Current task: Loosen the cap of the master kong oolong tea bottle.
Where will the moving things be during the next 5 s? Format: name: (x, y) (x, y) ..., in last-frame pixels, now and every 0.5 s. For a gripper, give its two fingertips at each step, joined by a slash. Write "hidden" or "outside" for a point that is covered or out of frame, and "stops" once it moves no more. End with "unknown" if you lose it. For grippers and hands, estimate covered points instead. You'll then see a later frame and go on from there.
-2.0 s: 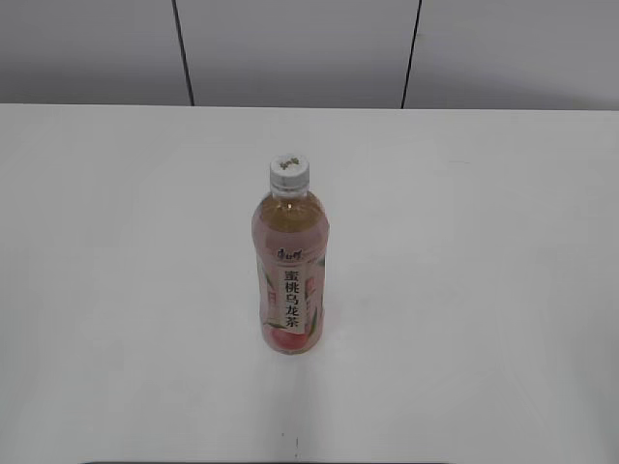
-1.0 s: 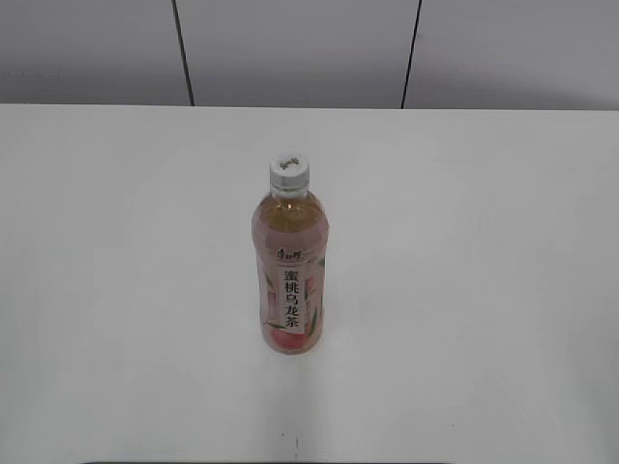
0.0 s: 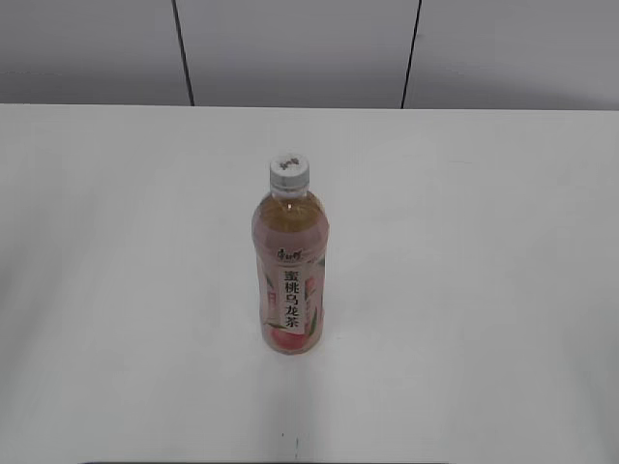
robot's left gripper: outside outside (2, 89)/(47, 88) (60, 182)/(100, 193) (139, 213)/(177, 256) (178, 201)/(204, 246) (215, 196)/(236, 246) (250, 196)/(270, 244) (293, 209)/(313, 255) (307, 204)/(326, 248) (308, 220)/(324, 254)

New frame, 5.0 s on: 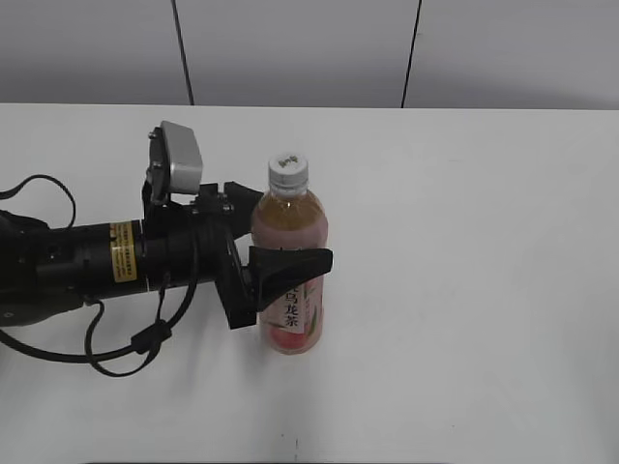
robot's right gripper: outside outside outside outside outside (504, 71)/(534, 60) (314, 68)/(348, 48) (278, 137)/(324, 126) (269, 167)/(314, 157) (258, 156)/(305, 149) (266, 164)/(309, 154)

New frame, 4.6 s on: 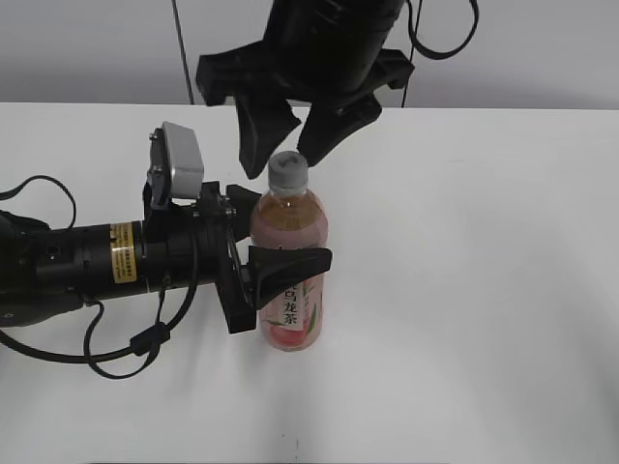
robot's right gripper: (255, 164)/(303, 155) (264, 166)/(307, 155) (260, 172)/(302, 157) (272, 168)/(300, 157) (276, 173)/(295, 153) (289, 179)/(276, 152) (298, 174)/(266, 158) (299, 168)/(264, 163) (296, 180)/(255, 161) (300, 177)/(260, 117) (249, 120)/(288, 74)

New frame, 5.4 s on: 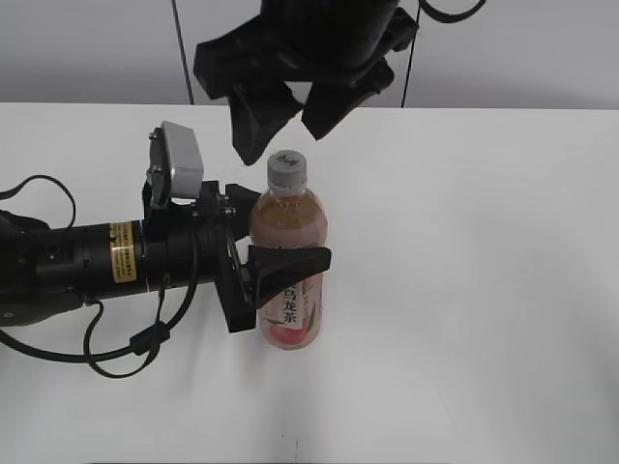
white bottle cap: (287, 167) (287, 167) (287, 167) (287, 169) (287, 169) (293, 153) (298, 137) (379, 153) (484, 180) (479, 269) (467, 330)
robot's right gripper: (253, 147)/(308, 126) (256, 174)/(304, 158) (273, 172)/(299, 158) (285, 178)/(288, 152) (299, 177)/(273, 154) (303, 168)/(268, 160) (313, 142)/(277, 136) (370, 106)/(349, 80) (473, 200)/(479, 180) (477, 313)/(489, 294) (454, 331)/(482, 304)

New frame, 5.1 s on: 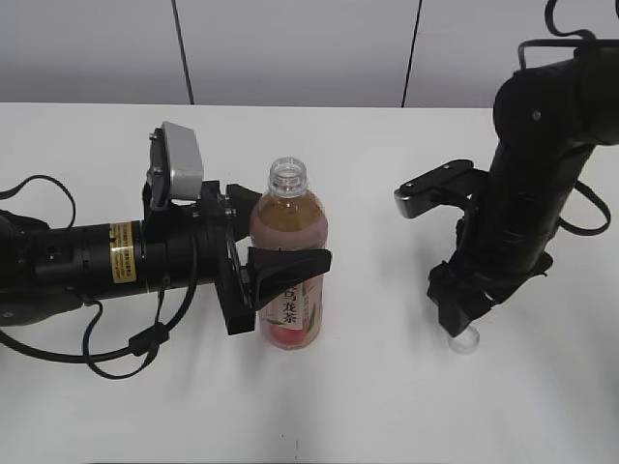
robot's left gripper: (310, 222)/(324, 257) (310, 222)/(324, 257) (308, 220)/(325, 263) (306, 211)/(325, 256) (301, 146)/(324, 193) (278, 53)/(309, 101) (215, 1)/(257, 50) (47, 41)/(110, 46) (32, 196)/(98, 194) outside outside
robot's right gripper: (453, 330)/(488, 301) (542, 310)/(598, 281) outside outside stops

